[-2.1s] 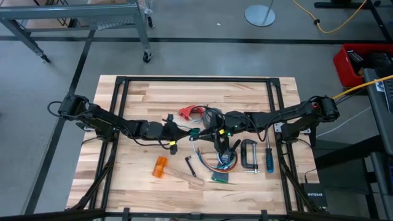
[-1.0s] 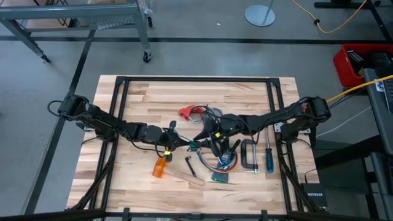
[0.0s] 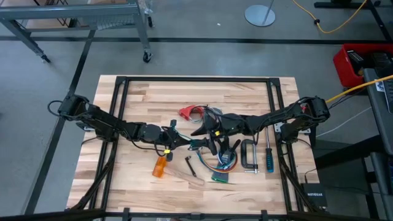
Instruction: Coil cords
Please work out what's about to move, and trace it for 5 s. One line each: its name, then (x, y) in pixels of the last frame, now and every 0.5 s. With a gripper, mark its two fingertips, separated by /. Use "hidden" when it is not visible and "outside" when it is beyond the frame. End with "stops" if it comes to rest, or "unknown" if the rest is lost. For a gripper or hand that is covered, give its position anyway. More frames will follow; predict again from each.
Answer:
black spool of green wire: (193, 145) (193, 145) (193, 145) (194, 145) (194, 144) (193, 143) (192, 141) (194, 136) (196, 130) (194, 128) (190, 134)
robot's left gripper: (190, 143)/(190, 143) (190, 143)/(190, 143) (190, 143)/(190, 143) (190, 143)/(190, 143) (191, 140)/(191, 140) (191, 136)/(191, 136) (188, 138)/(188, 138) (189, 133)/(189, 133) (191, 127)/(191, 127) (190, 123)/(190, 123) (187, 129)/(187, 129)
robot's right gripper: (192, 143)/(191, 135) (185, 144)/(185, 136) (184, 140)/(184, 139) (191, 140)/(191, 139) (207, 143)/(207, 142) (216, 149)/(216, 149) (210, 147)/(210, 147) (198, 149)/(198, 149) (192, 160)/(192, 159) (191, 171)/(191, 171) (206, 175)/(206, 175)

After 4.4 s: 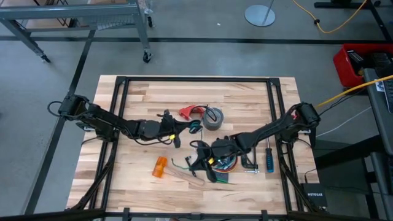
black spool of green wire: (195, 126) (191, 133) (187, 139) (186, 136) (189, 117) (189, 102) (188, 123) (185, 126) (181, 103) (180, 115) (179, 127)
robot's left gripper: (190, 123)/(190, 123) (188, 127)/(188, 127) (182, 138)/(182, 138) (182, 138)/(182, 138) (184, 112)/(184, 112) (184, 99)/(184, 99) (183, 118)/(183, 118) (180, 127)/(180, 127) (175, 102)/(175, 102) (171, 79)/(171, 79) (183, 113)/(183, 113)
robot's right gripper: (189, 170)/(189, 169) (204, 175)/(204, 174) (213, 163)/(213, 162) (212, 134)/(212, 134) (206, 140)/(206, 140) (211, 136)/(211, 136) (227, 106)/(227, 106) (233, 95)/(233, 95) (224, 105)/(224, 105) (219, 114)/(219, 114) (220, 108)/(220, 108)

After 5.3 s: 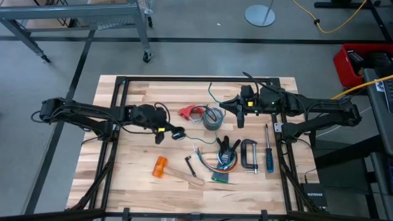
black spool of green wire: (178, 134) (169, 112) (164, 97) (182, 106) (183, 142) (179, 154) (171, 163) (168, 166) (174, 161) (184, 155) (186, 154)
robot's left gripper: (175, 129)/(175, 129) (163, 109)/(163, 109) (156, 91)/(156, 91) (176, 105)/(176, 105) (180, 136)/(180, 136) (177, 147)/(177, 147) (171, 155)/(171, 155) (169, 158)/(169, 158) (175, 151)/(175, 151) (182, 149)/(182, 149) (184, 147)/(184, 147)
robot's right gripper: (220, 105)/(220, 105) (219, 105)/(219, 105) (219, 110)/(219, 110) (226, 103)/(226, 103) (241, 94)/(241, 94) (247, 91)/(248, 89) (234, 117)/(233, 114) (212, 135)/(212, 132) (201, 140)/(200, 138) (197, 143)/(196, 141) (193, 145)/(192, 143)

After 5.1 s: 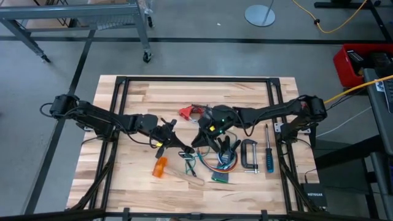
black spool of green wire: (187, 153) (187, 153) (188, 152) (189, 151) (190, 150) (191, 132) (192, 120) (191, 116) (190, 113) (188, 117) (185, 119)
robot's left gripper: (185, 146)/(185, 146) (185, 146)/(185, 146) (186, 144)/(186, 144) (186, 144)/(186, 144) (187, 141)/(186, 143) (182, 129)/(181, 133) (181, 124)/(181, 127) (174, 111)/(174, 115) (179, 109)/(180, 113) (184, 111)/(185, 117) (192, 115)/(192, 119)
robot's right gripper: (193, 148)/(192, 145) (191, 146)/(191, 144) (192, 147)/(191, 144) (191, 146)/(191, 145) (191, 145)/(191, 145) (192, 127)/(192, 127) (198, 106)/(198, 106) (203, 97)/(203, 97) (193, 106)/(193, 106) (190, 109)/(190, 109) (187, 112)/(187, 111)

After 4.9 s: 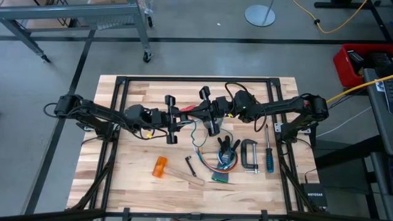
black spool of green wire: (185, 119) (185, 120) (186, 118) (187, 120) (190, 125) (191, 131) (190, 135) (190, 133) (190, 136) (188, 140) (187, 142)
robot's left gripper: (192, 114)/(192, 120) (192, 117)/(192, 117) (191, 114)/(191, 114) (191, 117)/(191, 117) (194, 123)/(194, 123) (193, 130)/(193, 130) (191, 132)/(191, 132) (191, 132)/(191, 132) (190, 136)/(190, 136) (188, 140)/(188, 140) (187, 141)/(187, 141)
robot's right gripper: (187, 111)/(187, 111) (188, 111)/(188, 111) (191, 109)/(191, 109) (191, 111)/(190, 109) (195, 115)/(193, 109) (200, 125)/(198, 120) (201, 130)/(200, 126) (199, 133)/(198, 128) (198, 133)/(197, 129) (198, 135)/(197, 131) (197, 141)/(195, 137)

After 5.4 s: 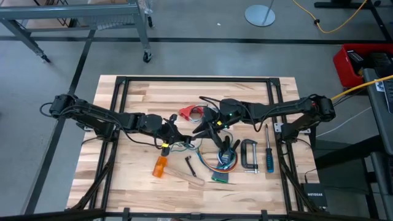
black spool of green wire: (187, 142) (187, 143) (187, 143) (187, 143) (187, 143) (187, 143) (193, 137) (210, 109) (216, 105) stops
robot's left gripper: (188, 140)/(188, 140) (188, 140)/(188, 140) (186, 144)/(186, 144) (188, 141)/(188, 141) (188, 142)/(188, 142) (188, 142)/(188, 142) (189, 139)/(189, 141) (192, 133)/(191, 138) (199, 131)/(198, 136) (206, 129)/(206, 134) (206, 130)/(206, 135)
robot's right gripper: (194, 138)/(193, 133) (194, 139)/(193, 135) (194, 140)/(193, 135) (193, 141)/(192, 137) (189, 141)/(188, 137) (189, 140)/(189, 138) (193, 134)/(193, 134) (215, 107)/(215, 107) (221, 101)/(221, 101) stops

